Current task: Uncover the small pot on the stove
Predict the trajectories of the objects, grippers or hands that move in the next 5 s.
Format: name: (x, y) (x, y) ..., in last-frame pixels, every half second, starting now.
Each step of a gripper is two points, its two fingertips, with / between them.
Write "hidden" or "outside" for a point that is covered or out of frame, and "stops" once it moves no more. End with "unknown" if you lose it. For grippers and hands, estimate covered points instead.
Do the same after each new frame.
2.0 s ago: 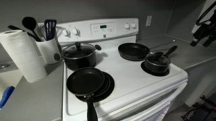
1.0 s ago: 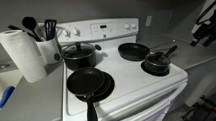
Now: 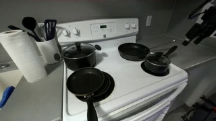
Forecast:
gripper: (195, 43)/(185, 45) (187, 42)/(176, 45) (184, 42)/(173, 45) (183, 42)/(171, 44) (183, 43)/(167, 44) (184, 44)/(167, 45) (189, 45)/(170, 46) (190, 50)/(170, 50) (183, 54)/(165, 51) (174, 58)/(160, 53) (166, 55)/(154, 49)

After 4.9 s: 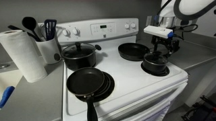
small glass lid with black knob: (156, 58) (156, 58) (156, 58) (156, 58) (156, 58) (157, 59) (156, 58) (158, 58) (157, 53) (152, 56) (148, 63)
gripper: (168, 56)/(155, 51) (162, 51)/(150, 45) (163, 53)/(152, 48) (163, 57)/(153, 52) (162, 59)/(152, 54) (160, 58)/(152, 55) (158, 57)/(154, 55) (160, 55)/(155, 54) (159, 50)/(154, 48) (155, 53)/(149, 51) (152, 58)/(145, 56)

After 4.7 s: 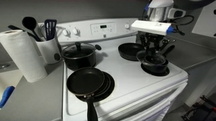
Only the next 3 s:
small glass lid with black knob: (151, 57) (147, 66) (143, 74) (134, 73) (127, 71) (125, 69) (126, 69)
gripper: (153, 55)/(147, 53) (150, 61)/(144, 59) (146, 72)/(139, 69) (136, 74)/(131, 71) (127, 68)/(123, 66) (126, 68)/(123, 65) (130, 68)/(124, 64)

